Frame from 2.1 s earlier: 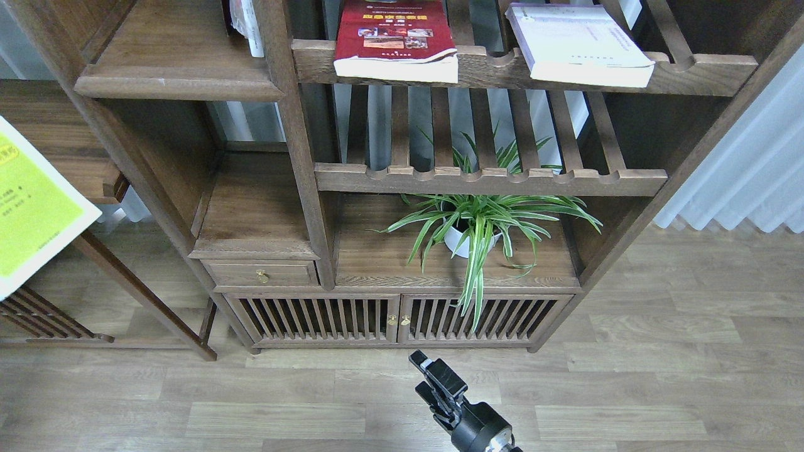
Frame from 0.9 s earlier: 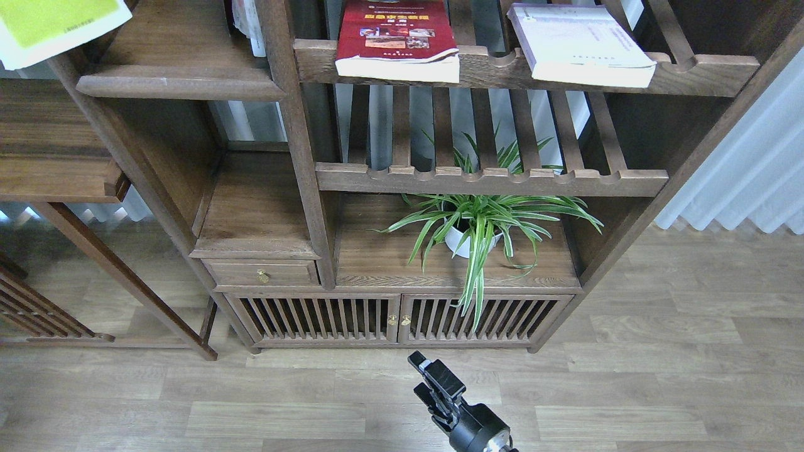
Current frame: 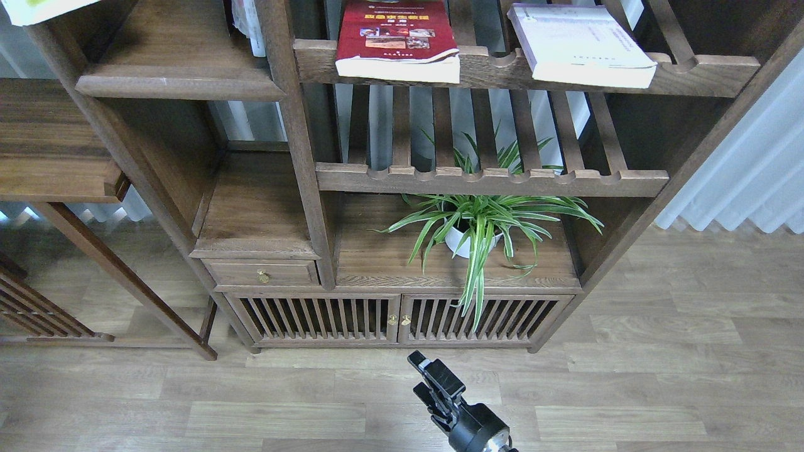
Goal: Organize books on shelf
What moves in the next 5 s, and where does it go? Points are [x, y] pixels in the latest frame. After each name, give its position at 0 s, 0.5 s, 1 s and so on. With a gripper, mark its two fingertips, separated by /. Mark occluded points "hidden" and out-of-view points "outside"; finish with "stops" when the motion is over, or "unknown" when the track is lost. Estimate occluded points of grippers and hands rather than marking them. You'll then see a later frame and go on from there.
yellow-green book: [45, 8] [65, 6] [103, 1] [115, 4] [131, 4] hidden [98, 5] [140, 12] [163, 14] [177, 18] [178, 31]
pale lavender book: [579, 44] [579, 44] [579, 44] [579, 44] [575, 43] [562, 40] [564, 41] [572, 42] [578, 44] stops
robot's right gripper: [434, 355]/[395, 386] [434, 355]/[394, 385] [432, 353]/[393, 383] [437, 348]/[397, 378] stops

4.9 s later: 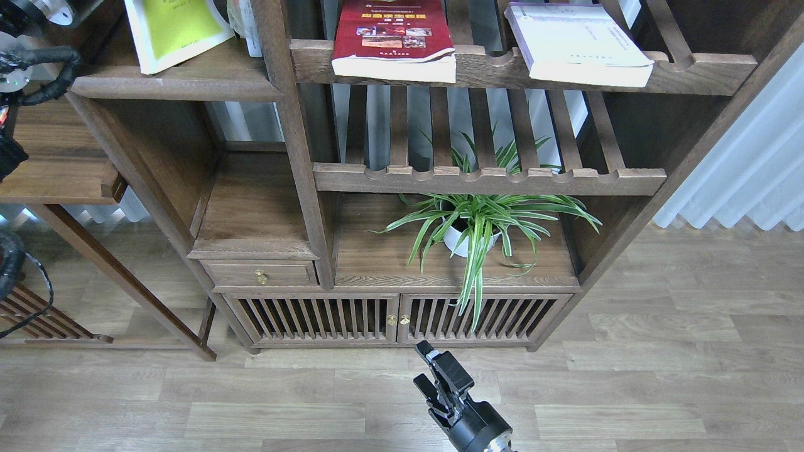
yellow-green book: [176, 30] [192, 33] stops
robot's left gripper: outside outside outside outside outside/[150, 26] [138, 78]/[211, 124] [166, 166]/[227, 202] [160, 187]/[216, 219] [149, 176]/[205, 205] [144, 178]/[201, 205] [130, 182]/[189, 207]
robot's right gripper: [439, 347]/[396, 373] [440, 346]/[398, 371] [443, 347]/[400, 371] [451, 339]/[408, 362] [448, 315]/[403, 336] [471, 282]/[425, 299] [493, 234]/[443, 246] [548, 180]/[493, 192] [560, 115]/[498, 132] [568, 88]/[505, 105] [580, 68]/[517, 84]

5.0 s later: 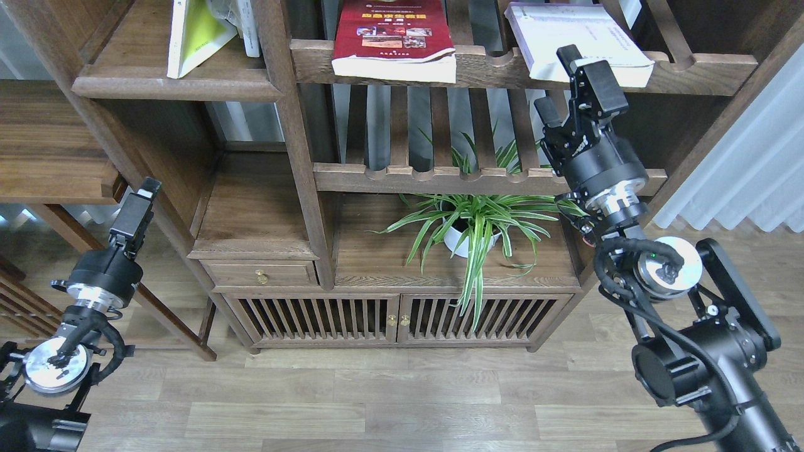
pale lavender book: [578, 44] [578, 44] [581, 42] [626, 58] [602, 213] [472, 211] [404, 249] [353, 289] [342, 297] [332, 305] [333, 311]
robot's left gripper: [129, 182]/[188, 207] [125, 180]/[185, 205] [124, 180]/[184, 205] [117, 181]/[178, 205] [180, 239]/[232, 261] [227, 263]/[273, 289] [147, 219]/[199, 251] [203, 258]/[236, 303] [249, 263]/[279, 310] [293, 283]/[321, 331] [322, 289]/[339, 316]
robot's right gripper: [580, 67]/[517, 84] [595, 54]/[546, 63] [568, 59]/[565, 60] [625, 86]/[622, 86] [583, 242]/[580, 242] [456, 249]/[453, 251] [409, 283]/[406, 285] [361, 327]/[358, 330] [353, 332]/[350, 336] [344, 342]/[340, 346] [338, 350]/[335, 355]

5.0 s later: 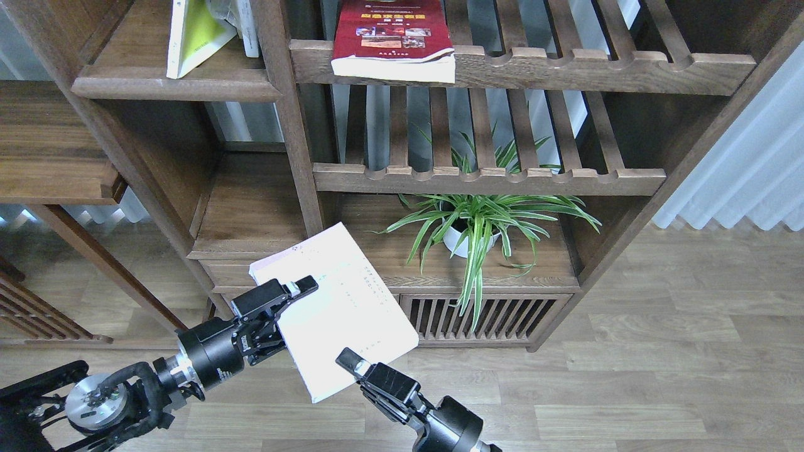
pale lavender book: [333, 311] [337, 327] [255, 323] [109, 281] [22, 119] [6, 34] [9, 4] hidden hidden hidden hidden
robot's left gripper: [324, 291]/[339, 316] [330, 316]/[331, 317] [266, 308]/[267, 309] [112, 262]/[113, 263] outside outside outside outside outside outside outside
robot's right gripper: [338, 350]/[334, 355] [364, 331]/[324, 382] [393, 304]/[349, 354] [396, 302]/[352, 352] [411, 301]/[367, 347] stops

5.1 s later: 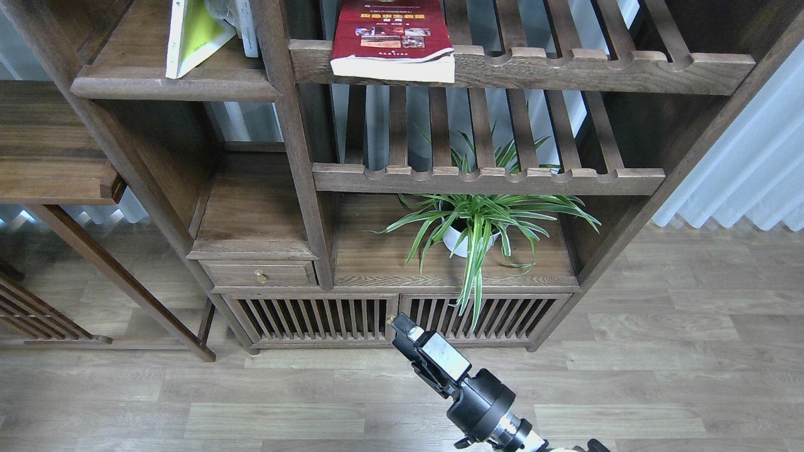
yellow-green book: [197, 35] [197, 35] [197, 35] [197, 35] [197, 35] [198, 35] [200, 35] [212, 36] stops
pale lavender book: hidden hidden [37, 2] [73, 12] [114, 4] [140, 7] [163, 12] [180, 21] [183, 25] [179, 28] [174, 30]

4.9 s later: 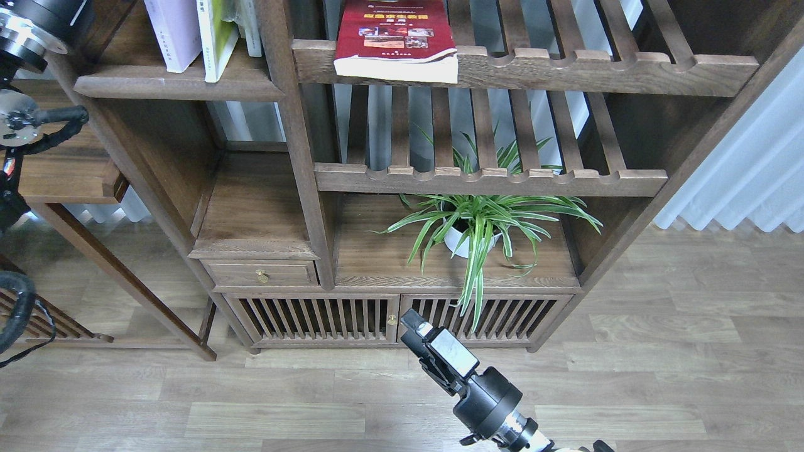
pale lavender book: [176, 30] [165, 29] [152, 25] stops
robot's left gripper: outside outside outside outside/[55, 136] outside/[3, 166] outside outside outside outside outside outside
robot's right gripper: [425, 298]/[381, 341] [425, 298]/[381, 341] [440, 282]/[394, 322] [400, 200]/[351, 249] [385, 117]/[336, 165] [383, 58]/[331, 108] [423, 30]/[366, 66] [419, 38]/[362, 71] [400, 55]/[353, 85] [405, 49]/[383, 61] [384, 36]/[381, 38]

